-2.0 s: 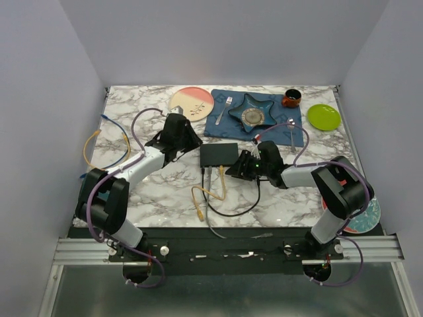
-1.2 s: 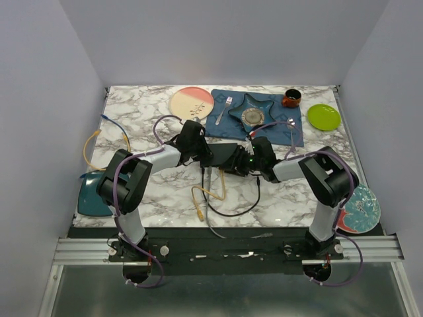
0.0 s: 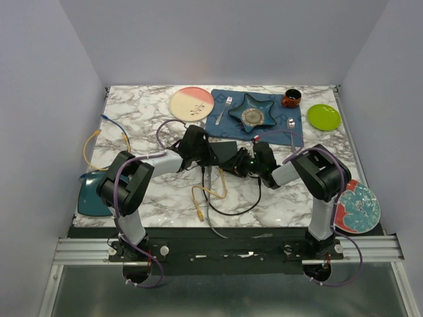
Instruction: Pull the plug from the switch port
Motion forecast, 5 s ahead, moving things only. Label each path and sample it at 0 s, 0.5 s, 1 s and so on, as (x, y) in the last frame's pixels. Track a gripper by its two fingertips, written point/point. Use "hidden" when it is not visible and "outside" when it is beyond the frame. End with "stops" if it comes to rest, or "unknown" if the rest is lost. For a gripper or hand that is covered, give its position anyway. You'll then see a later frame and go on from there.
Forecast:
yellow ethernet cable: (210, 193) (210, 193) (208, 193) (209, 195) (209, 196) (213, 201) (221, 205) (223, 201) (220, 186) (185, 148) (123, 146)
robot's left gripper: (217, 159)/(217, 159) (218, 160)/(218, 160) (217, 160)/(217, 160) (215, 171)/(215, 171) (216, 169)/(216, 169) (217, 165)/(217, 165) (217, 163)/(231, 165) (232, 197)/(246, 205) (238, 204)/(238, 204) (201, 152)/(201, 152) (111, 110)/(127, 95)
robot's right gripper: (220, 166)/(223, 168) (221, 165)/(223, 168) (221, 165)/(221, 166) (222, 166)/(222, 167) (221, 168)/(222, 169) (227, 179)/(227, 180) (239, 163)/(239, 163) (239, 168)/(239, 168) (239, 167)/(248, 167) (254, 162)/(265, 164) (256, 169)/(266, 170)

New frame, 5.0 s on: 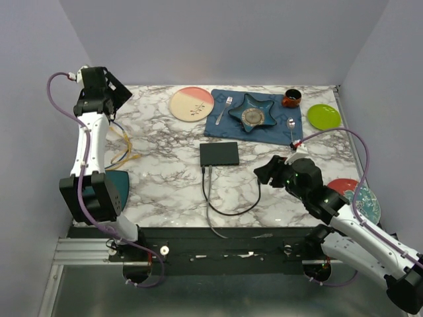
black network switch: (219, 154) (219, 154) (219, 154) (219, 154) (219, 154) (219, 155) (218, 156) (220, 160) (226, 169) stops
black ethernet cable: (229, 197) (229, 197) (229, 197) (229, 197) (229, 197) (227, 197) (226, 197) (225, 201) (224, 209) stops
robot's left gripper: (111, 110)/(127, 95) (170, 141)/(186, 133) (191, 158)/(203, 154) (196, 160)/(202, 157) (191, 173)/(202, 168) (194, 178)/(202, 172) (194, 178)/(202, 172) (199, 174)/(205, 168) (203, 182)/(208, 177) (203, 183)/(209, 179) (198, 180)/(210, 172)
robot's right gripper: (256, 169)/(266, 170) (245, 173)/(254, 174) (224, 179)/(230, 181) (210, 167)/(215, 170) (215, 145)/(216, 145) (226, 135)/(226, 135) (227, 141)/(227, 141) (232, 151)/(232, 151) (235, 155)/(235, 155) (224, 166)/(224, 166) (218, 174)/(218, 174)

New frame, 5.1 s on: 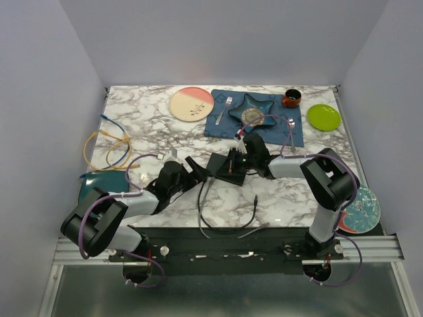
robot's left gripper: (196, 180)/(209, 172) (197, 175)/(205, 169) (203, 177)/(206, 172) (202, 179)/(205, 175) (203, 176)/(207, 172) (204, 175)/(206, 173) (205, 175)/(206, 174) (206, 174)/(206, 174) (205, 175)/(205, 175) (204, 178)/(204, 178) (199, 186)/(199, 186)
robot's right gripper: (217, 174)/(217, 174) (221, 173)/(221, 173) (223, 171)/(223, 171) (223, 171)/(223, 171) (223, 170)/(223, 170) (223, 170)/(223, 170) (223, 170)/(223, 170) (222, 170)/(222, 170) (227, 171)/(227, 171) (224, 173)/(224, 173) (223, 176)/(223, 176)

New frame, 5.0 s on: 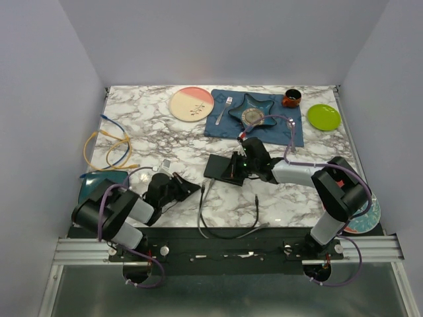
black ethernet cable: (228, 217) (228, 217) (228, 217) (228, 217) (228, 217) (228, 217) (228, 217) (230, 214) (234, 203) stops
robot's left gripper: (200, 185)/(200, 185) (188, 169)/(195, 166) (195, 193)/(208, 190) (188, 188)/(201, 186) (228, 192)/(242, 195) (215, 192)/(229, 194) (208, 196)/(222, 196) (208, 194)/(225, 194) (220, 190)/(237, 195) (247, 201)/(262, 212) (261, 213)/(261, 213)
robot's right gripper: (223, 176)/(223, 176) (224, 172)/(224, 172) (227, 174)/(227, 174) (232, 174)/(232, 174) (246, 165)/(249, 165) (258, 191)/(268, 192) (251, 200)/(260, 200) (260, 191)/(260, 191) (268, 173)/(268, 173) (260, 172)/(260, 172) (257, 171)/(264, 170)

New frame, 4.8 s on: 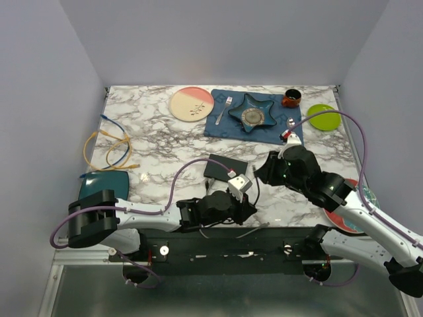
black ethernet cable: (233, 202) (241, 207) (226, 177) (187, 154) (123, 147) (109, 149) (106, 165) stops
robot's left gripper: (256, 209)/(257, 209) (268, 218)/(268, 218) (283, 217)/(283, 217) (182, 124)/(182, 124) (110, 125)/(112, 122) (124, 133)/(140, 118) (166, 173)/(181, 160) (191, 177)/(204, 169) (203, 181)/(212, 176) (209, 183)/(215, 179) (211, 183)/(214, 180)
robot's right gripper: (257, 172)/(262, 171) (263, 166)/(272, 166) (269, 163)/(278, 164) (270, 168)/(279, 169) (267, 172)/(276, 173) (253, 171)/(265, 171) (233, 165)/(248, 165) (228, 170)/(228, 170) (225, 171)/(225, 171) stops

